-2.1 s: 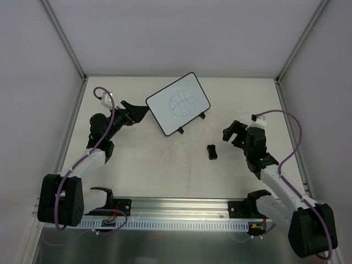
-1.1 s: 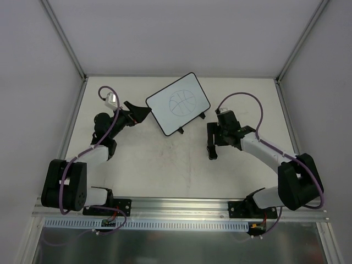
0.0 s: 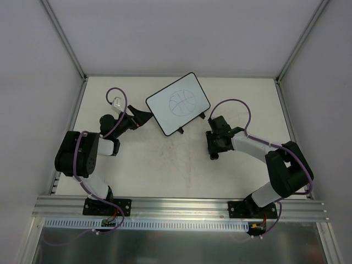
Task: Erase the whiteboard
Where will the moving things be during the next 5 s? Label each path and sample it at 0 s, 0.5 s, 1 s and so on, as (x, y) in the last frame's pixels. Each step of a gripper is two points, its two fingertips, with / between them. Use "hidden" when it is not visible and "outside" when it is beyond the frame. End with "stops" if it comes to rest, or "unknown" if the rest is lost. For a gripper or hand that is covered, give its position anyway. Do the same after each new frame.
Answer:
black bone-shaped eraser: (213, 152) (213, 152) (213, 152) (213, 152) (213, 151) (209, 136) (199, 119) (192, 108) (175, 105) (168, 107) (164, 97)
left gripper: (153, 113)/(151, 116) (154, 114)/(152, 116) (156, 110)/(154, 112) (158, 106)/(156, 107) (159, 106)/(158, 107) stops
right gripper: (210, 153)/(216, 152) (210, 153)/(216, 152) (210, 153)/(217, 152) (211, 153)/(217, 152) (211, 152)/(217, 151) (206, 137)/(213, 136) (197, 120)/(203, 119) (189, 109)/(196, 108) (173, 106)/(179, 105) (166, 108)/(172, 106) (162, 98)/(168, 96)

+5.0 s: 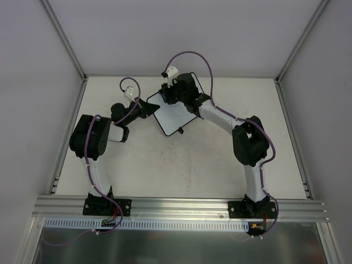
black bone-shaped eraser: (164, 97) (165, 93) (175, 90) (190, 88) (193, 89) (178, 94) (156, 104) (157, 104) (175, 98) (192, 98) (200, 99)
right gripper: (162, 98)/(168, 96) (163, 94)/(169, 92) (173, 91)/(179, 89) (188, 88)/(194, 88) (190, 89)/(196, 89) (176, 94)/(182, 93) (153, 105)/(159, 103) (155, 106)/(161, 103) (172, 99)/(178, 97) (190, 97)/(196, 98) (198, 98)/(203, 100)

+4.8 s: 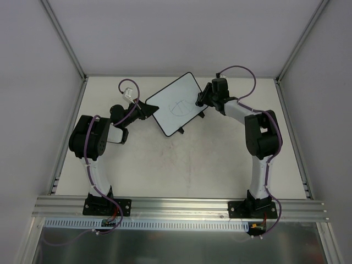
black bone-shaped eraser: (200, 100) (200, 99) (188, 100) (171, 105) (161, 108) (176, 106) (190, 106) (197, 108) (195, 107) (181, 109) (172, 111)
right gripper: (198, 98)/(203, 101) (198, 98)/(203, 100) (185, 100)/(191, 100) (169, 106)/(175, 104) (159, 109)/(165, 107) (173, 106)/(179, 106) (187, 106)/(193, 107) (194, 107)/(200, 109) (192, 106)/(198, 108) (179, 109)/(185, 109) (170, 113)/(176, 111)

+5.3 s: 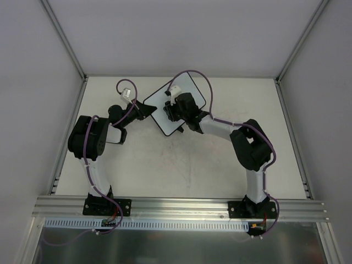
black bone-shaped eraser: (169, 113) (172, 113) (181, 114) (187, 114) (191, 115) (199, 122) (209, 134) (214, 147) stops
left gripper: (157, 107)/(156, 109) (158, 107)/(157, 109) (158, 107)/(157, 109) (158, 108)/(157, 109) (158, 108)/(157, 109) (158, 108)/(157, 109) (158, 108)/(157, 110) (158, 109)/(157, 110) (158, 110)/(156, 112) (159, 113)/(157, 114) (157, 115)/(154, 118)
right gripper: (167, 114)/(173, 112) (170, 114)/(176, 112) (178, 113)/(184, 114) (184, 113)/(190, 115) (189, 114)/(194, 116) (196, 122)/(202, 123) (205, 134)/(212, 134) (211, 147)/(218, 146) stops

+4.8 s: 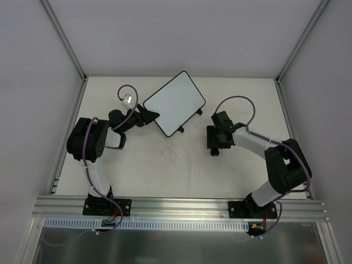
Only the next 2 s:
left gripper: (160, 114)/(157, 116) (153, 118)/(150, 120) (141, 116)/(138, 119) (133, 123)/(130, 129) (134, 133)/(132, 139)
right gripper: (208, 148)/(219, 148) (208, 146)/(219, 146) (212, 145)/(223, 146) (215, 155)/(225, 155) (216, 153)/(227, 154)

